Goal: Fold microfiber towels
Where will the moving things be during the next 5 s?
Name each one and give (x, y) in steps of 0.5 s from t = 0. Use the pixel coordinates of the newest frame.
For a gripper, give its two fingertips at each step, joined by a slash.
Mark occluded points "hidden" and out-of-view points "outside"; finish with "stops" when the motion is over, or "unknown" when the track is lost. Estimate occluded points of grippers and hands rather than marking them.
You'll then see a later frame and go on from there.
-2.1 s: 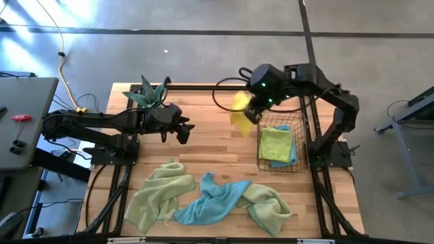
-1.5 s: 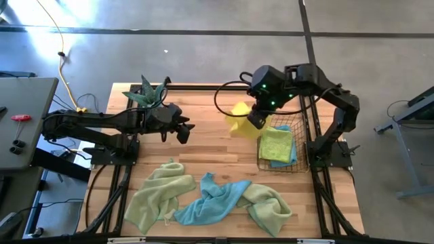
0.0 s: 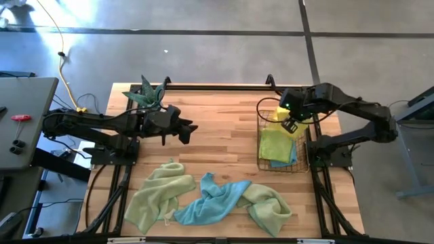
yellow microfiber towel: (285, 123) (281, 115) (279, 131) (278, 146) (279, 149) stops
pale green microfiber towel: (157, 196) (157, 196) (157, 196) (157, 196) (157, 196) (157, 196) (159, 194) (162, 190) (195, 162) (202, 145) (202, 145)
robot's left gripper: (193, 122)/(198, 127) (194, 122)/(198, 126) (193, 122)/(198, 126) (193, 122)/(198, 126) (194, 123)/(198, 127) (193, 154)/(196, 159) (169, 185)/(169, 194) (170, 171)/(171, 180) (203, 145)/(204, 153) (213, 109)/(217, 115) (203, 143)/(206, 150)
robot's right gripper: (293, 115)/(293, 115) (290, 107)/(290, 107) (283, 145)/(283, 145) (280, 157)/(281, 155) (285, 157)/(289, 149) (262, 142)/(266, 133) (256, 135)/(261, 127) (253, 129)/(259, 123) (253, 122)/(260, 116) (249, 112)/(256, 104) (237, 132)/(238, 123)

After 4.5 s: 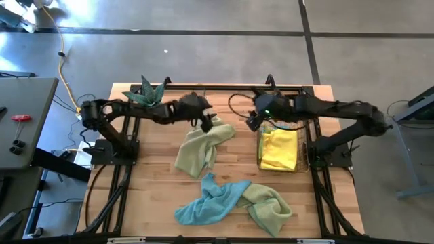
robot's left gripper: (213, 109)/(217, 115) (203, 143)/(206, 150) (200, 161)/(203, 169) (197, 168)/(200, 176) (196, 170)/(200, 177) (195, 175)/(197, 184) (189, 172)/(192, 181) (193, 172)/(193, 181) (196, 168)/(196, 176) (194, 179)/(194, 180) (196, 176)/(196, 183)
robot's right gripper: (249, 112)/(256, 104) (237, 132)/(238, 123) (233, 141)/(230, 134) (233, 138)/(230, 132) (233, 140)/(230, 134) (232, 138)/(232, 137) (233, 142)/(233, 142) stops

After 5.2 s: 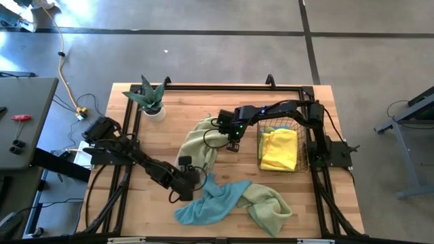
pale green microfiber towel: (202, 145) (202, 145) (202, 145) (200, 143) (201, 142) (203, 138) (209, 126) (215, 113) (211, 102) (207, 100) (207, 91)
robot's left gripper: (196, 172)/(196, 180) (195, 173)/(196, 178) (193, 174)/(194, 176) (186, 168)/(186, 168) (182, 153)/(182, 153) (188, 132)/(188, 132) (190, 112)/(190, 112) (190, 95)/(190, 95) (191, 78)/(191, 78) (183, 75)/(183, 75) (180, 62)/(180, 62)
robot's right gripper: (231, 142)/(231, 142) (231, 142)/(231, 142) (231, 142)/(231, 142) (228, 139)/(228, 139) (222, 126)/(222, 126) (227, 114)/(227, 114) (240, 96)/(240, 96) (242, 81)/(242, 81) (239, 72)/(239, 72) (237, 76)/(237, 76) (236, 60)/(236, 60)

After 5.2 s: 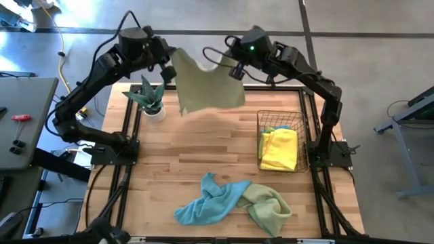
pale green microfiber towel: (207, 83) (207, 99) (206, 114) (205, 129) (203, 133) (203, 127) (203, 124) stops
robot's left gripper: (177, 51)/(177, 51) (182, 97)/(182, 97) (182, 121)/(182, 121) (184, 148)/(184, 148) (187, 159)/(187, 159) (179, 128)/(179, 128) (177, 114)/(177, 114) (179, 110)/(179, 110) (177, 112)/(177, 112) (178, 113)/(178, 114) (176, 103)/(180, 106)
robot's right gripper: (235, 49)/(235, 49) (237, 97)/(237, 97) (236, 135)/(236, 135) (237, 143)/(237, 143) (235, 147)/(235, 147) (228, 113)/(228, 113) (227, 108)/(227, 108) (228, 102)/(228, 102) (229, 102)/(229, 102) (228, 103)/(230, 100) (229, 111)/(232, 106)

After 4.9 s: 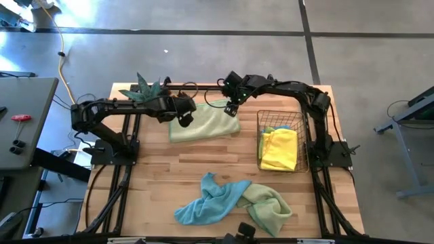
robot's left gripper: (178, 102)/(181, 106) (178, 121)/(181, 125) (176, 122)/(179, 126) (178, 124)/(182, 127) (185, 137)/(189, 139) (165, 142)/(169, 143) (173, 144)/(176, 143) (170, 131)/(174, 131) (171, 127)/(178, 127) (175, 128)/(181, 126) (179, 129)/(179, 129)
robot's right gripper: (228, 108)/(231, 102) (231, 127)/(234, 121) (235, 132)/(237, 126) (232, 128)/(234, 122) (233, 129)/(235, 123) (234, 125)/(236, 119) (242, 121)/(243, 114) (238, 120)/(241, 113) stops

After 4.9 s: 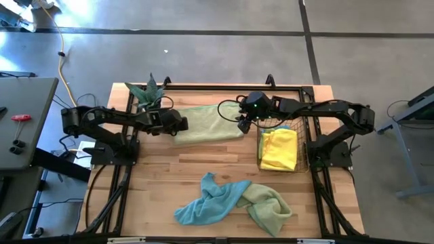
pale green microfiber towel: (207, 123) (209, 128) (200, 139) (204, 139) (208, 138) stops
robot's left gripper: (177, 128)/(179, 128) (186, 135)/(186, 135) (172, 151)/(172, 151) (189, 135)/(189, 135) (210, 127)/(210, 127) (213, 125)/(213, 125) (214, 121)/(219, 121) (212, 119)/(217, 118) (209, 135)/(212, 138) (201, 141)/(203, 146) (198, 137)/(201, 142)
robot's right gripper: (235, 118)/(239, 112) (238, 120)/(241, 114) (239, 121)/(242, 115) (239, 121)/(243, 115) (242, 123)/(245, 117) (242, 123)/(245, 117) (242, 123)/(245, 117) (238, 123)/(241, 117) (221, 126)/(223, 120) (211, 136)/(213, 130) (205, 138)/(207, 131)

